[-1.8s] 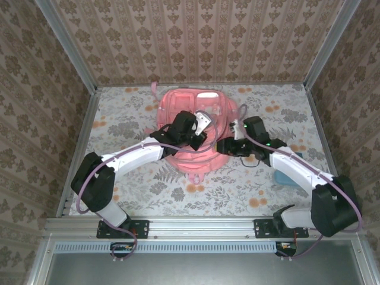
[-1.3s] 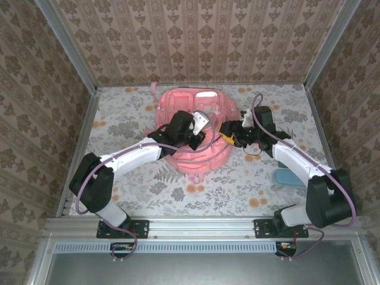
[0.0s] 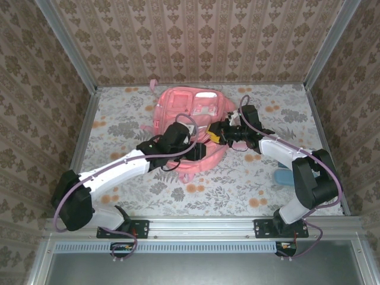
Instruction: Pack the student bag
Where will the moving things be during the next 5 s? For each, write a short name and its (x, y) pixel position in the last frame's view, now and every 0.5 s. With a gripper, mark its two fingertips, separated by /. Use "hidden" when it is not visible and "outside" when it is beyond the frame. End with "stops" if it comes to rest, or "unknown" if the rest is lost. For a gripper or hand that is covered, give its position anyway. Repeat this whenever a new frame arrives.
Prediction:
pink backpack: (192, 129) (192, 129) (194, 130) (196, 131) (198, 132) (201, 133) (204, 134) (206, 132) (195, 129) (180, 125) (181, 125)
robot's left gripper: (195, 149)/(204, 150) (197, 152)/(204, 152) (199, 151)/(199, 151) (185, 156)/(185, 156) (198, 154)/(198, 154) (198, 153)/(198, 153) (174, 149)/(174, 149) (171, 141)/(171, 141) (162, 137)/(162, 137) (138, 141)/(150, 139) (128, 137)/(147, 133)
robot's right gripper: (206, 131)/(208, 136) (205, 132)/(207, 136) (206, 134)/(206, 136) (217, 132)/(218, 133) (208, 134)/(213, 142) (210, 138)/(211, 139) (216, 133)/(217, 135) (217, 133)/(217, 134) (207, 130)/(208, 131) (205, 136)/(217, 143) (266, 148)/(283, 159)

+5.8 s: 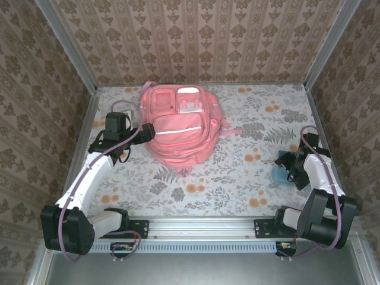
light blue case: (290, 176) (259, 164) (249, 157) (250, 158) (252, 159) (251, 157) (250, 154) (245, 151) (233, 145) (220, 138) (205, 142)
dark teal wallet: (290, 159) hidden hidden hidden hidden (278, 142) stops
robot's left gripper: (130, 134)/(150, 129) (136, 135)/(156, 131) (139, 135)/(159, 131) (141, 133)/(161, 130) (148, 130)/(168, 130) (173, 137)/(185, 148) (178, 139)/(183, 148) (179, 139)/(180, 143) (180, 128)/(181, 128) (187, 117)/(187, 117) (188, 115)/(188, 115)
robot's right gripper: (279, 167)/(293, 183) (245, 161)/(261, 173) (236, 154)/(256, 161) (238, 164)/(259, 170) (239, 167)/(255, 172) (242, 161)/(256, 166) (240, 160)/(253, 165) (240, 159)/(253, 164) (239, 157)/(253, 162) (215, 150)/(228, 152) (196, 155)/(208, 155)

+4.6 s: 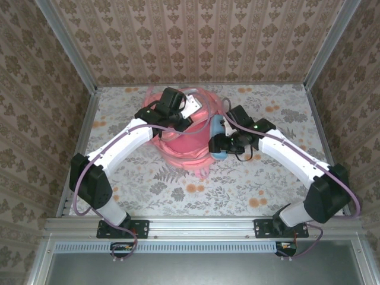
light blue case: (218, 137) (201, 143) (194, 146) (193, 146) (191, 141) (187, 134) (184, 126) hidden hidden hidden hidden
robot's left gripper: (187, 117)/(187, 117) (187, 115)/(187, 115) (186, 116)/(186, 116) (186, 116)/(186, 116) (186, 116)/(186, 116) (187, 116)/(187, 116) (188, 114)/(188, 114) (190, 112)/(190, 112) (192, 112)/(192, 112) (197, 108)/(206, 111) (155, 130)/(167, 124)
robot's right gripper: (212, 149)/(225, 150) (193, 155)/(206, 155) (198, 150)/(213, 153) (201, 160)/(212, 164) (198, 154)/(204, 157) (197, 143)/(202, 146) (187, 133)/(192, 136) (192, 131)/(196, 135) (196, 131)/(200, 135) (225, 136)/(234, 144) (221, 143)/(236, 152)

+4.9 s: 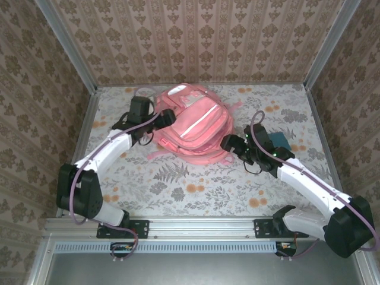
robot's left gripper: (160, 121)/(173, 116) (157, 139)/(164, 132) (162, 137)/(167, 132) (166, 132)/(166, 131) (170, 127)/(170, 127) (171, 127)/(171, 127) (172, 127)/(172, 127) (173, 127)/(173, 127) (174, 126)/(174, 126) (172, 128)/(172, 128) (168, 128)/(168, 128)
robot's right gripper: (224, 143)/(239, 152) (212, 146)/(229, 153) (211, 148)/(227, 155) (205, 149)/(222, 153) (191, 152)/(203, 153) (179, 152)/(187, 153) (183, 148)/(191, 149) (186, 143)/(194, 144) (193, 142)/(196, 142) (203, 146)/(205, 146) (215, 148)/(226, 146)

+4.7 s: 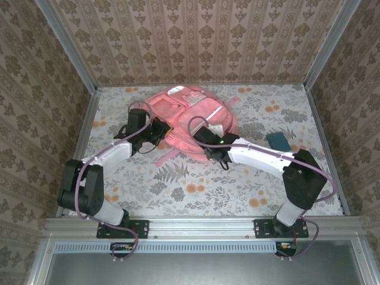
pink backpack: (192, 122) (191, 122) (189, 122) (188, 122) (186, 121) (182, 124) (180, 128) (179, 128) (179, 128) (187, 127) (195, 131)
robot's left gripper: (170, 128)/(170, 128) (167, 129)/(167, 129) (167, 130)/(167, 130) (165, 129)/(165, 129) (161, 128)/(161, 128) (143, 134)/(148, 126) (158, 150)/(161, 144) (163, 149)/(163, 148) (160, 148)/(160, 148) (159, 144)/(159, 144) (150, 140)/(154, 134)
robot's right gripper: (217, 148)/(220, 148) (206, 150)/(218, 148) (203, 150)/(211, 147) (203, 149)/(207, 147) (211, 144)/(212, 144) (191, 150)/(191, 150) (176, 155)/(176, 155) (176, 155)/(176, 155) (203, 148)/(203, 148) (202, 151)/(202, 151) (188, 162)/(188, 162)

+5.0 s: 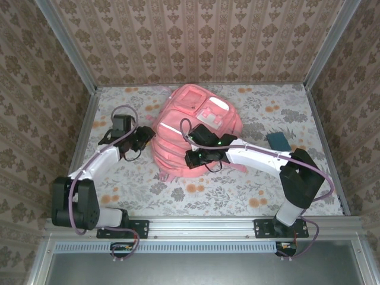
robot's left gripper: (150, 140)/(154, 134) (161, 146)/(164, 141) (161, 149)/(164, 143) (161, 150)/(164, 144) (164, 147)/(164, 147) (161, 146)/(161, 146) (161, 145)/(161, 145) (161, 145)/(161, 145) (162, 145)/(162, 145) (165, 146)/(165, 146) (161, 145)/(161, 145)
robot's right gripper: (188, 162)/(188, 162) (187, 161)/(187, 161) (188, 161)/(188, 161) (188, 161)/(188, 161) (193, 160)/(193, 160) (220, 154)/(220, 154) (191, 165)/(198, 163) (187, 164)/(192, 163) (192, 161)/(193, 161) (202, 157)/(203, 157) (200, 163)/(200, 163)

